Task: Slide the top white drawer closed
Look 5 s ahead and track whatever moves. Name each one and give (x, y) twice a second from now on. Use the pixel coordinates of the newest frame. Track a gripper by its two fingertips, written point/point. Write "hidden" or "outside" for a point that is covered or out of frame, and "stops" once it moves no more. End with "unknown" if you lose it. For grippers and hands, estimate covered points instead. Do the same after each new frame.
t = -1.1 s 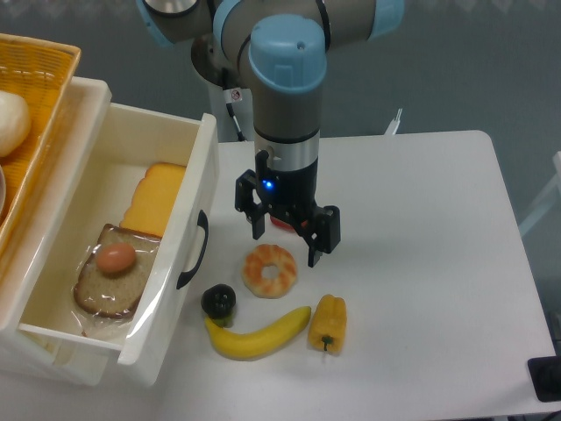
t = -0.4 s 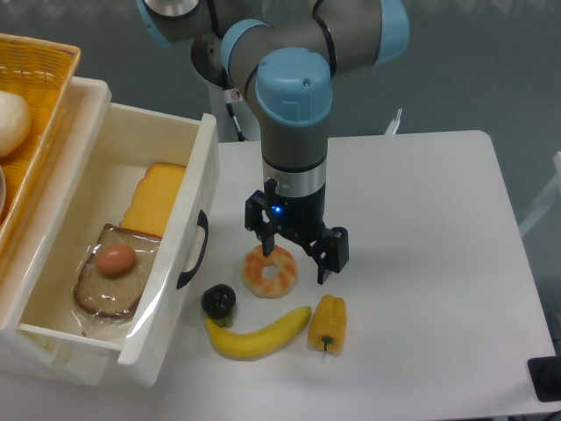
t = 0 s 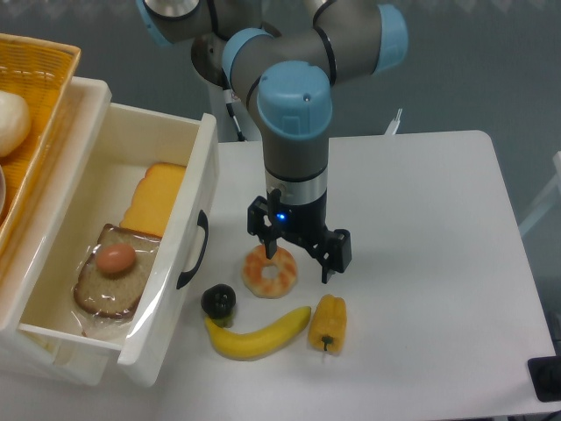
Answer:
white drawer with black handle: (124, 240) (124, 240) (124, 240) (124, 240) (124, 240) (124, 240) (124, 240) (124, 240) (123, 240) (119, 239) (110, 237)
brown egg: (116, 258) (116, 258) (116, 258) (116, 258) (116, 258) (116, 258) (116, 258) (116, 258) (114, 258) (109, 257) (97, 253)
wrapped brown bread slice: (115, 274) (115, 274) (115, 274) (115, 274) (115, 274) (115, 274) (115, 274) (115, 274) (113, 273) (109, 272) (98, 269)
yellow toast slice: (158, 201) (158, 201) (158, 201) (158, 201) (158, 201) (158, 201) (158, 201) (158, 201) (156, 200) (152, 199) (141, 196)
gripper: (320, 280)/(271, 255) (335, 274)/(281, 260) (350, 265)/(295, 259) (335, 268)/(281, 262) (306, 279)/(254, 272) (285, 285)/(234, 277) (277, 287)/(228, 278) (273, 286)/(223, 277) (268, 286)/(218, 276) (261, 286)/(211, 275) (249, 282)/(198, 270)

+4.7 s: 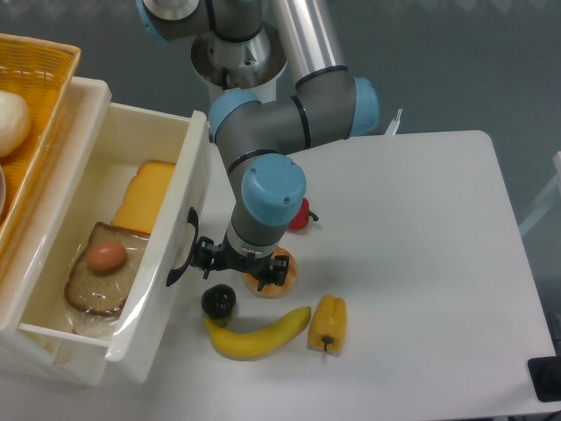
white drawer with black handle: (117, 239) (104, 236) (92, 233) (79, 230) (70, 227) (66, 226) (61, 225) stops
brown egg: (106, 256) (89, 250) (72, 247) (55, 244) hidden hidden hidden hidden hidden hidden hidden
wrapped brown bread slice: (106, 271) (91, 268) (73, 264) (55, 261) hidden hidden hidden hidden hidden hidden hidden
yellow toast slice: (149, 198) (134, 195) (116, 192) (98, 188) hidden hidden hidden hidden hidden hidden hidden
gripper: (258, 286)/(209, 275) (244, 283)/(193, 269) (224, 283)/(174, 267) (205, 282)/(155, 265) (191, 282)/(143, 262) (188, 282)/(140, 262) (181, 281)/(133, 261) (201, 289)/(153, 267) (287, 284)/(240, 257) (340, 257)/(300, 221) (390, 204)/(354, 169)

